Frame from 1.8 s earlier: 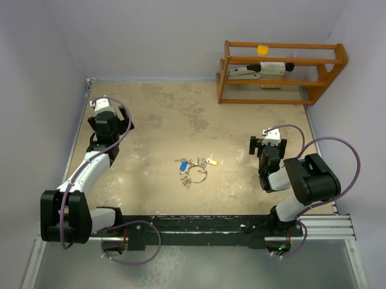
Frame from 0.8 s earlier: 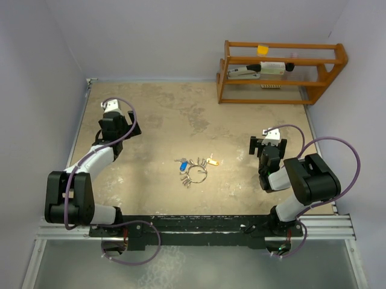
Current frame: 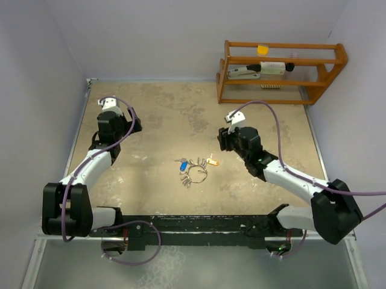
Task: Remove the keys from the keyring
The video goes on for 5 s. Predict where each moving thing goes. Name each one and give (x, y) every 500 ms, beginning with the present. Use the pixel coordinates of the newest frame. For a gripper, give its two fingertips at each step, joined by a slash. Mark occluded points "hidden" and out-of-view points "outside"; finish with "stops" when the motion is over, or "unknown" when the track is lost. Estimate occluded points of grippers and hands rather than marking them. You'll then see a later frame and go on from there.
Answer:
large metal keyring with clips: (196, 173) (196, 173) (196, 173) (196, 173) (196, 173) (196, 173) (192, 172) (190, 150) (196, 132) (198, 124) (198, 119)
key with blue tag: (183, 164) (183, 164) (183, 164) (183, 164) (183, 164) (183, 164) (182, 164) (180, 155) (191, 150) (195, 143) (193, 139)
key with yellow tag: (212, 161) (212, 161) hidden hidden hidden hidden hidden (188, 146) (198, 138) (202, 130) (200, 125)
robot's left gripper: (119, 125)/(139, 120) (122, 125)/(142, 121) (124, 124)/(143, 120) (125, 126)/(143, 122) (126, 125)/(144, 122) (126, 125)/(144, 122) (126, 125)/(143, 122) (132, 125)/(144, 124) (155, 125)/(165, 127) (177, 132)/(180, 135) (191, 137)/(197, 147)
robot's right gripper: (219, 136)/(228, 132) (213, 157)/(219, 153) (206, 164)/(212, 160) (203, 158)/(207, 156) (203, 152)/(207, 150) (202, 169)/(205, 167) (198, 166)/(198, 166) (199, 148)/(199, 148) (204, 123)/(204, 123) (207, 115)/(207, 115) (206, 112)/(206, 112)

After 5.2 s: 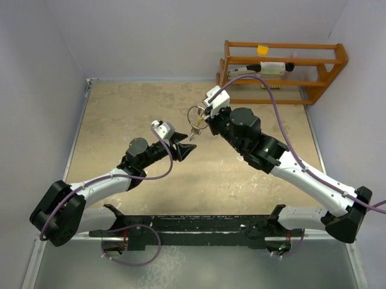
large metal keyring with clips: (197, 118) (197, 117) (197, 117) (197, 117) (197, 118) (198, 121) (197, 128) hidden (185, 138) (196, 139) (190, 147)
key with blue tag: (191, 137) (191, 135) (192, 134) (191, 135) (191, 134) (184, 131) (177, 131) hidden hidden hidden hidden
key with yellow tag: (199, 123) (200, 123) (202, 123) (202, 123) (202, 124) (203, 126) (202, 132) hidden hidden hidden (178, 161)
robot's left gripper: (188, 135)/(196, 145) (185, 129)/(193, 136) (189, 131)/(196, 137) (191, 133)/(197, 139) (193, 133)/(195, 135) (184, 130)/(185, 131) (175, 131)/(176, 132) (175, 123)/(176, 124) (181, 122)/(181, 123) (190, 127)/(190, 128) (191, 129)/(192, 130)
robot's right gripper: (206, 110)/(206, 110) (206, 110)/(206, 110) (206, 110)/(206, 110) (205, 110)/(205, 110) (205, 110)/(205, 110) (207, 113)/(207, 113) (204, 119)/(209, 116) (201, 141)/(208, 135) (195, 138)/(203, 131) (189, 137)/(197, 129) (191, 137)/(198, 129)

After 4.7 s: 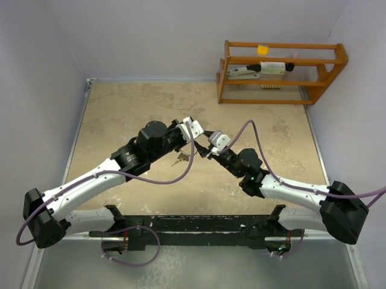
large metal keyring with clips: (189, 148) (192, 147) hidden hidden hidden hidden (198, 142) (198, 144) (200, 144) (201, 145) (204, 147)
key with yellow tag: (177, 161) (178, 161) hidden hidden hidden hidden hidden (197, 156) (197, 156) (198, 156) (201, 161)
robot's right gripper: (190, 138)/(197, 129) (191, 136)/(197, 129) (192, 133)/(195, 130) (191, 134)/(194, 131) (191, 134)/(195, 130) (193, 131)/(193, 131) (193, 130)/(193, 130) (195, 131)/(195, 131) (196, 134)/(196, 134) stops

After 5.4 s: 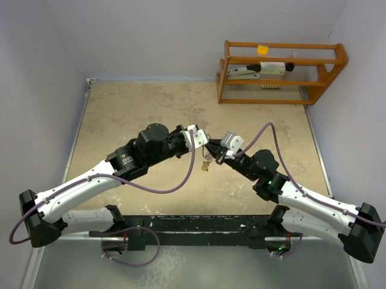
key with yellow tag: (205, 166) (204, 163) (204, 161) (206, 156) (206, 156) (206, 158) (205, 161) (205, 162) (205, 164) (206, 165) (204, 162)
robot's left gripper: (196, 135)/(196, 136) (196, 136)/(197, 137) (200, 133)/(201, 136) (193, 133)/(199, 146) (179, 122)/(191, 137) (184, 127)/(195, 142) (188, 124)/(200, 140) (192, 124)/(203, 139) (199, 128)/(206, 139) (204, 135)/(205, 136) (198, 133)/(198, 134)
robot's right gripper: (200, 139)/(200, 139) (199, 139)/(199, 139) (201, 135)/(201, 135) (204, 132)/(204, 132) (204, 132)/(204, 132) (204, 134)/(204, 134) (203, 134)/(203, 134) (203, 135)/(203, 135) (203, 136)/(203, 136) (202, 136)/(202, 136) (202, 137)/(205, 132)

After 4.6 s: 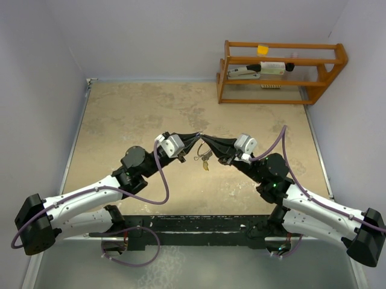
large metal keyring with clips: (206, 148) (201, 144) hidden hidden hidden (198, 137) (194, 135) (190, 133) (191, 129) (190, 132) (193, 133)
key with blue tag: (198, 134) (197, 130) hidden hidden hidden hidden hidden hidden hidden hidden (194, 119)
key with yellow tag: (206, 166) (203, 160) hidden hidden hidden (201, 148) hidden hidden (188, 144) (188, 147) hidden
robot's left gripper: (202, 133)/(202, 134) (196, 130)/(197, 132) (197, 124)/(198, 125) (201, 125)/(202, 126) (191, 117)/(192, 118) (191, 118)/(192, 119) (191, 115)/(193, 116) (189, 115)/(190, 116) (189, 112)/(190, 112) (186, 115)/(187, 115) (192, 117)/(193, 118)
robot's right gripper: (203, 136)/(203, 136) (202, 137)/(205, 132) (201, 134)/(205, 130) (196, 133)/(200, 129) (206, 130)/(212, 125) (194, 131)/(200, 125) (184, 132)/(190, 127) (188, 132)/(193, 127) (187, 132)/(193, 128) (195, 128)/(202, 123) (192, 133)/(196, 129)

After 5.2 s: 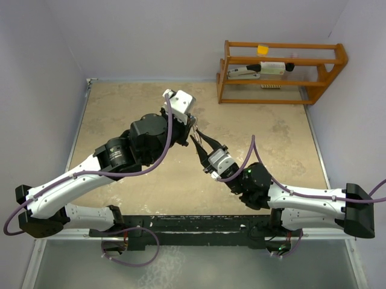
key with blue tag: (194, 119) (192, 119) (190, 119) (189, 121) stops
key with yellow tag: hidden (194, 151) (191, 150) hidden (192, 153) (191, 152) hidden hidden (186, 158) hidden (190, 156)
robot's right gripper: (190, 134)/(195, 130) (189, 131)/(195, 127) (190, 129)/(197, 124) (189, 126)/(196, 121) (189, 124)/(193, 121) (187, 124)/(193, 120) (186, 123)/(191, 120) (186, 124)/(188, 122) (184, 124)/(191, 119) stops

